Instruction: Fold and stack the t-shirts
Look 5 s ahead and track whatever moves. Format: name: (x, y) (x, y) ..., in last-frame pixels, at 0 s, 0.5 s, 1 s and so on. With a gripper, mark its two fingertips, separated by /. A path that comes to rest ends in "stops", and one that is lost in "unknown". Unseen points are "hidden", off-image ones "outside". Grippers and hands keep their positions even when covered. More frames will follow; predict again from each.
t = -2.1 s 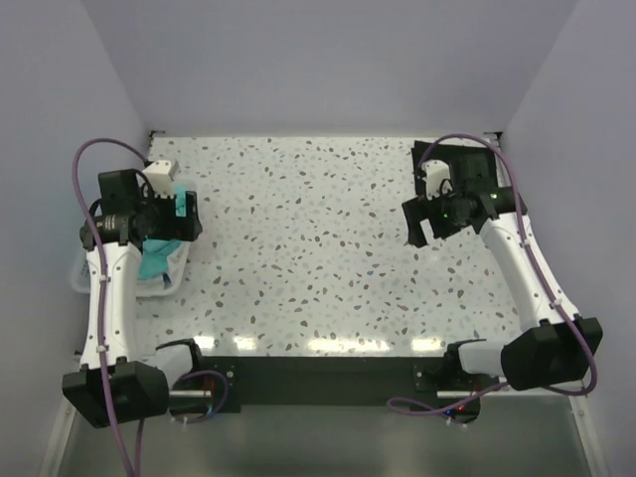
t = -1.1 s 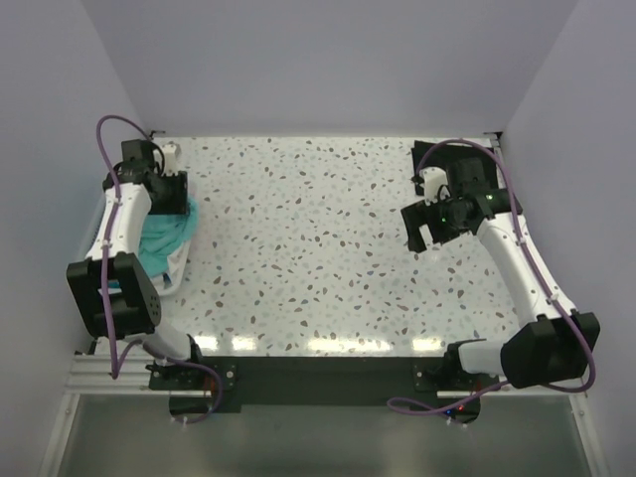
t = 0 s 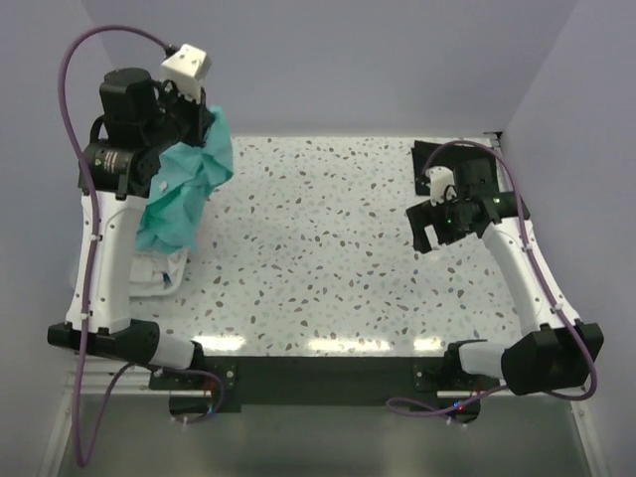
teal t-shirt: (182, 184) (327, 120) (335, 253) (335, 257) (335, 257) (338, 257) (343, 258) stops
robot's left gripper: (212, 116)/(212, 116) (273, 42)/(273, 42) (212, 187)/(240, 193) (260, 252)/(277, 271) (255, 276)/(266, 298) (278, 310)/(278, 310) (365, 314)/(359, 340) (277, 262)/(287, 279) (265, 269)/(275, 282) (251, 266)/(251, 266) (274, 260)/(289, 281)
robot's right gripper: (415, 247)/(446, 233) (426, 242)/(459, 231) (426, 245)/(458, 232) (403, 256)/(429, 245) (374, 250)/(397, 241) (373, 238)/(373, 238) (362, 208)/(384, 193) (394, 267)/(413, 252) (380, 285)/(391, 276) (425, 250)/(425, 250) (372, 274)/(391, 257)

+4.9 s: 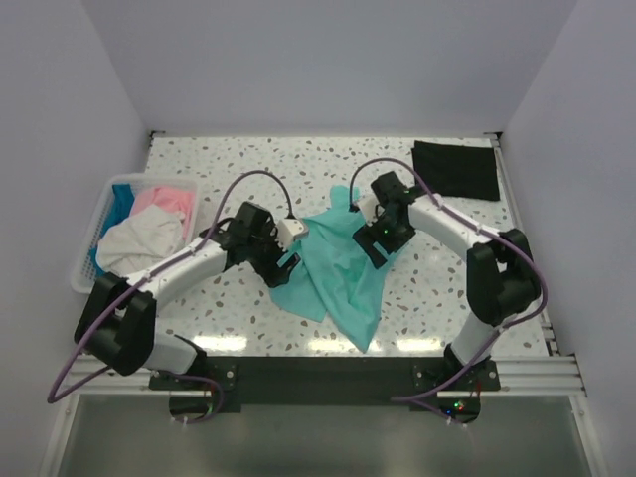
teal t-shirt: (342, 263) (344, 259) (353, 249) (355, 249) (355, 249) (355, 249) (355, 246) (355, 241) (346, 195) (335, 162) (333, 190)
robot's left gripper: (272, 259)/(287, 280) (280, 268)/(284, 273) (250, 247)/(258, 257) (244, 246)/(253, 270) (243, 266)/(251, 290) (243, 267)/(251, 292) (255, 290)/(256, 313) (256, 300)/(256, 301) (243, 145)/(243, 145) (194, 81)/(194, 81) (129, 128)/(129, 128)
robot's right gripper: (377, 266)/(396, 248) (381, 270)/(381, 270) (424, 238)/(428, 234) (436, 263)/(446, 249) (435, 304)/(441, 291) (430, 304)/(431, 299) (432, 288)/(433, 288) (434, 283)/(434, 283) (446, 151)/(447, 151) (504, 66)/(505, 66) (540, 115)/(541, 115)

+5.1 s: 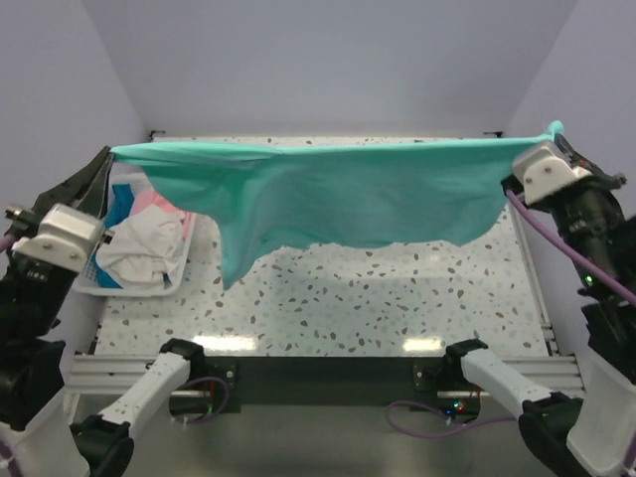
teal t-shirt: (333, 194) (339, 267) (341, 297) (342, 276) (343, 274) (346, 284) (347, 290) stops
robot's left gripper: (111, 143)/(111, 143) (178, 163)/(178, 163) (246, 192)/(246, 192) (253, 173)/(253, 173) (266, 196)/(266, 196) (265, 247)/(265, 247) (271, 271)/(271, 271) (273, 274)/(273, 274) (269, 283)/(269, 283) (266, 281)/(267, 284) (261, 250)/(268, 258)
robot's right gripper: (556, 130)/(557, 129) (489, 175)/(490, 174) (423, 214)/(423, 214) (421, 190)/(421, 189) (426, 192)/(426, 192) (439, 215)/(439, 214) (438, 223)/(438, 223) (440, 222)/(440, 222) (442, 236)/(442, 236) (444, 239)/(444, 236) (450, 215)/(456, 196)

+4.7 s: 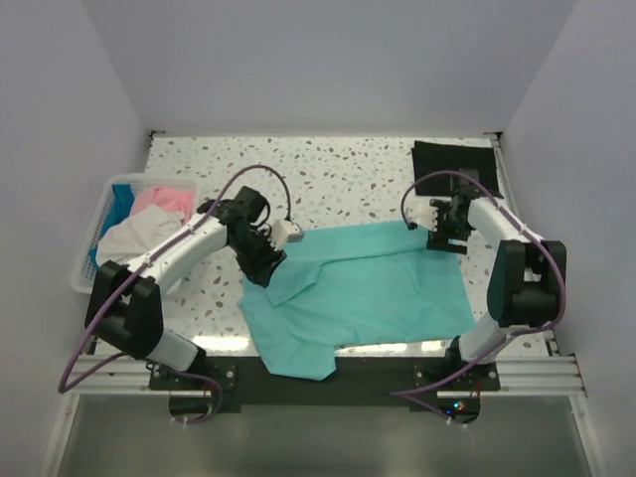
teal t-shirt: (347, 292) (347, 289) (345, 275) (344, 261) (343, 252) stops
robot's left gripper: (261, 274)/(267, 285) (261, 255)/(266, 259) (259, 215)/(263, 218) (290, 194)/(294, 212) (308, 223)/(304, 239) (317, 233)/(310, 245) (313, 228)/(312, 229) stops
robot's right gripper: (452, 250)/(454, 222) (432, 234)/(438, 222) (424, 233)/(432, 222) (424, 226)/(432, 215) (430, 232)/(437, 222) (433, 228)/(439, 220) (437, 225)/(441, 218) (439, 215)/(439, 215) (437, 224)/(440, 218) stops

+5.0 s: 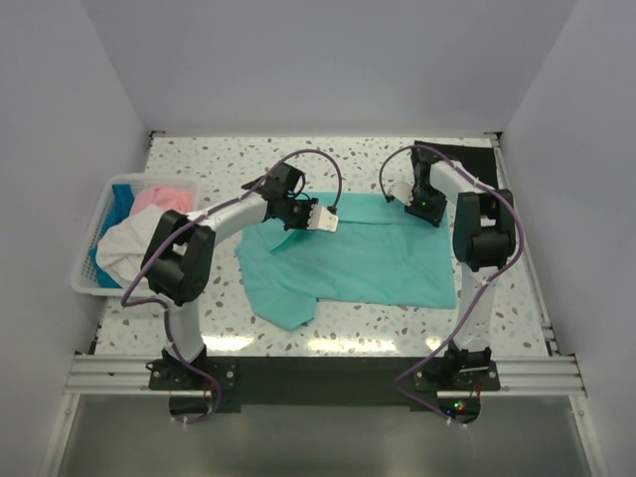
robot's left gripper: (312, 224)/(312, 224) (312, 224)/(312, 224) (310, 228)/(310, 228) (308, 232)/(308, 232) (288, 210)/(289, 222) (266, 201)/(271, 206) (266, 201)/(275, 214) (248, 271)/(249, 293) (258, 293)/(253, 316) (272, 311)/(270, 314) (265, 308)/(265, 308)
robot's right gripper: (437, 226)/(439, 222) (437, 218)/(439, 214) (439, 220)/(439, 220) (442, 226)/(442, 226) (437, 221)/(443, 209) (425, 230)/(432, 221) (423, 231)/(436, 215) (454, 310)/(458, 298) (444, 302)/(448, 291) (446, 297)/(446, 296) (452, 294)/(452, 294)

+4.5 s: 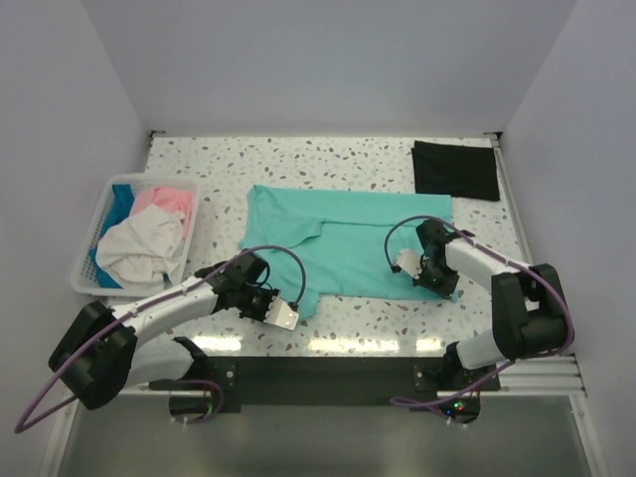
teal t-shirt: (344, 247) (345, 245) (346, 243) (347, 237) (348, 235) (349, 233) (349, 231) (343, 223) (343, 223) stops
robot's left gripper: (271, 311)/(270, 313) (265, 306)/(265, 306) (273, 261)/(273, 261) (274, 231)/(274, 231) (277, 220)/(277, 220) (277, 219)/(277, 219) (278, 219)/(278, 219) (253, 189)/(261, 200) (271, 208)/(278, 215) (266, 201)/(273, 207) (271, 165)/(282, 174)
robot's right gripper: (446, 296)/(446, 296) (452, 293)/(452, 293) (449, 273)/(449, 273) (445, 252)/(445, 251) (443, 242)/(443, 242) (442, 235)/(442, 235) (441, 233)/(441, 233) (441, 228)/(447, 215) (429, 244)/(434, 238) (421, 279)/(424, 272) (401, 249)/(405, 243)

